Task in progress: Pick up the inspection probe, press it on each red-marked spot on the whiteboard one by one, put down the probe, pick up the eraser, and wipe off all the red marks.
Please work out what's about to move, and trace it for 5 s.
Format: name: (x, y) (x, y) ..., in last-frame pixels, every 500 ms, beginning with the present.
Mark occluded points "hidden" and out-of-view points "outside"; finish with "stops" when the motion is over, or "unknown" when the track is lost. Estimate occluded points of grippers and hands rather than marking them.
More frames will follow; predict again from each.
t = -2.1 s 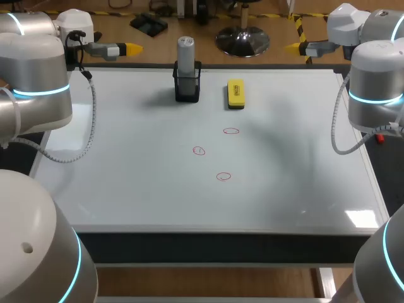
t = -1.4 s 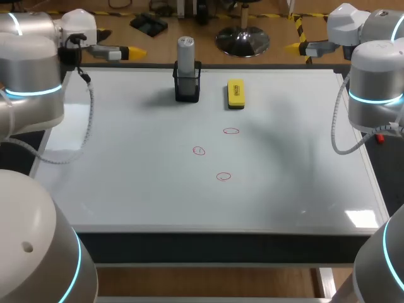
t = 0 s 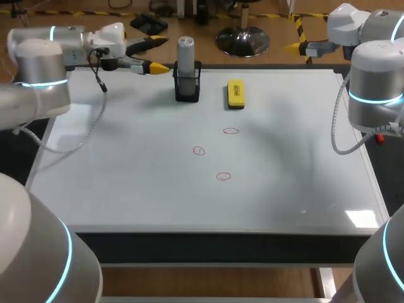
gray cylindrical inspection probe: (186, 66) (186, 66) (186, 66) (186, 66) (187, 67) (187, 66) (187, 61) (186, 49) (180, 36) (158, 29) (129, 35)
robot's left gripper: (168, 52) (182, 50) (192, 49) (195, 52) (197, 51) (197, 52) (196, 45) (194, 30) (190, 16) (166, 6) (133, 14)

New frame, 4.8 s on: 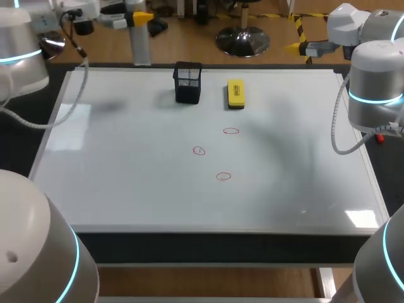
gray cylindrical inspection probe: (139, 29) (114, 45) (104, 57) stops
robot's left gripper: (145, 8) (119, 24) (108, 36) stops
robot's right gripper: (306, 34) (306, 34) (306, 34) (306, 34) (284, 44) (274, 53) (269, 54) (268, 52) (261, 59) (257, 68) (248, 77)

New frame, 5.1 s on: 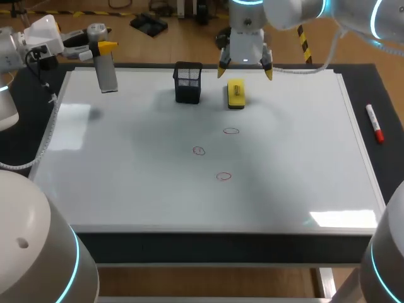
gray cylindrical inspection probe: (104, 58) (104, 58) (104, 58) (104, 58) (104, 58) (104, 58) (104, 58) (104, 58) (104, 58) (113, 68) (137, 90)
yellow whiteboard eraser: (236, 94) (236, 94) (236, 94) (237, 94) (242, 90) (260, 91) (286, 100) (301, 107) (308, 111) stops
robot's left gripper: (108, 36) (108, 36) (108, 36) (108, 36) (108, 36) (108, 36) (108, 36) (108, 36) (108, 36) (116, 43) (141, 67)
robot's right gripper: (245, 79) (241, 89) (238, 90) (238, 92) (241, 89) (263, 87) (291, 97) (310, 108) stops

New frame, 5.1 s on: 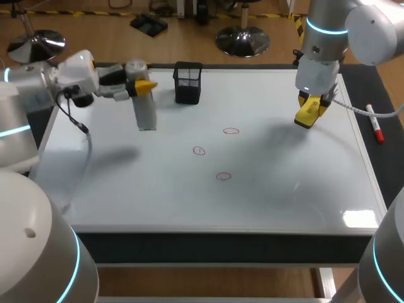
gray cylindrical inspection probe: (142, 95) (160, 104) (178, 112) (196, 120) (197, 121) (198, 121) (199, 122) (199, 122) (178, 124) (158, 127) (132, 132)
robot's left gripper: (148, 73) (174, 95) (193, 99) (205, 100) (208, 100) (207, 102) (209, 104) (209, 103) (203, 96) (173, 100) (136, 110)

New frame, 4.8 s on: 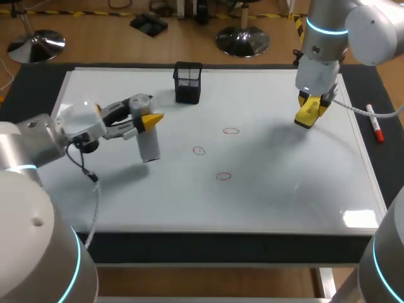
gray cylindrical inspection probe: (146, 128) (111, 139) (91, 144) (86, 145) stops
yellow whiteboard eraser: (310, 112) (310, 112) (310, 112) (294, 113) (263, 119) (230, 127) (210, 131) (210, 132) (200, 140) (195, 144) (196, 145)
robot's left gripper: (152, 106) (114, 116) (93, 122) stops
robot's right gripper: (313, 109) (313, 109) (313, 109) (308, 110) (255, 110) (225, 119) (211, 127) (211, 128) (200, 138) (195, 141) (195, 142)

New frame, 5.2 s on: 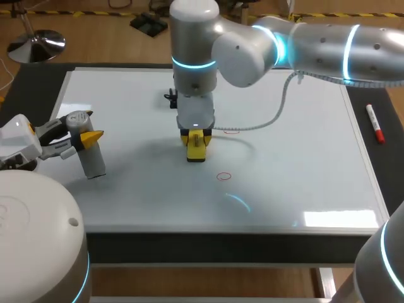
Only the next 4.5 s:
gray cylindrical inspection probe: (86, 145) (86, 145) (86, 145) (86, 145) (86, 145) (86, 145) (86, 145) (88, 142) (91, 138) (101, 124)
yellow whiteboard eraser: (196, 145) (205, 148) (207, 140) (220, 125) (229, 121) (259, 116) (298, 121) (315, 125) (318, 126) (320, 127)
robot's left gripper: (91, 122) (91, 122) (90, 122) (90, 122) (90, 122) (90, 122) (90, 122) (90, 122) (90, 122) (106, 101)
robot's right gripper: (197, 143) (206, 145) (208, 136) (221, 121) (224, 121) (261, 110) (304, 118) (321, 124) stops

